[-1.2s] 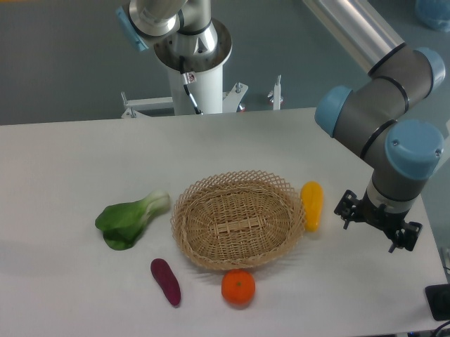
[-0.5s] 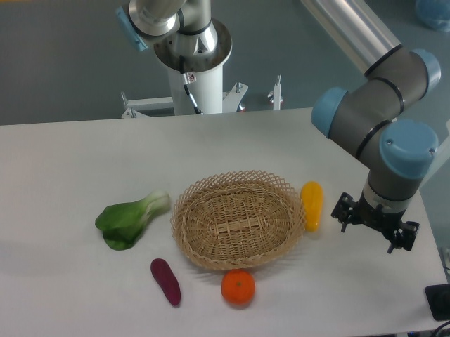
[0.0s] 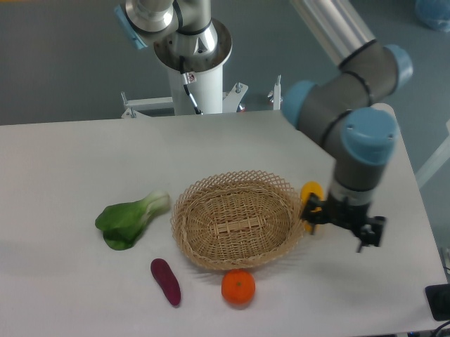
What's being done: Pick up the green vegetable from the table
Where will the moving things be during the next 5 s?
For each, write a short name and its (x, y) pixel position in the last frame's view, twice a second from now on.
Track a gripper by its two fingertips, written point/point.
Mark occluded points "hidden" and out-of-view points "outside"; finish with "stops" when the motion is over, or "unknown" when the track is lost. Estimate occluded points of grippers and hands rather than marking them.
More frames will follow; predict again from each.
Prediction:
green bok choy: (130, 220) (130, 220) (130, 220) (130, 220) (130, 220) (130, 220) (130, 220) (131, 221) (134, 225) (137, 230) (173, 241)
gripper: (363, 248)/(320, 232) (271, 249)/(231, 230) (176, 241)/(146, 215) (149, 228)/(124, 201) (154, 222)/(130, 196) (153, 223)/(128, 199) (154, 222)/(128, 199) (147, 215)/(136, 205) (139, 213)/(132, 207) (140, 222)/(131, 216) (184, 223)/(175, 217)

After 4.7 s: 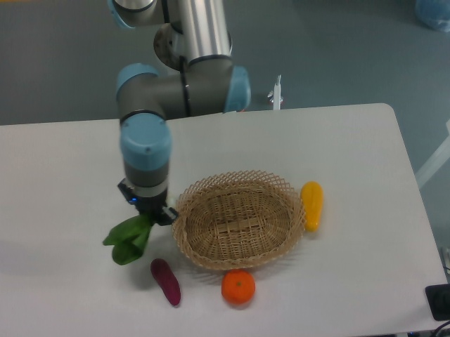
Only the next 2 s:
green bok choy: (138, 231) (190, 246) (251, 260) (320, 253) (340, 251)
gripper: (150, 221)/(141, 215) (202, 228)/(193, 222) (261, 248)/(250, 242) (337, 238)/(326, 232) (357, 241)/(345, 235)

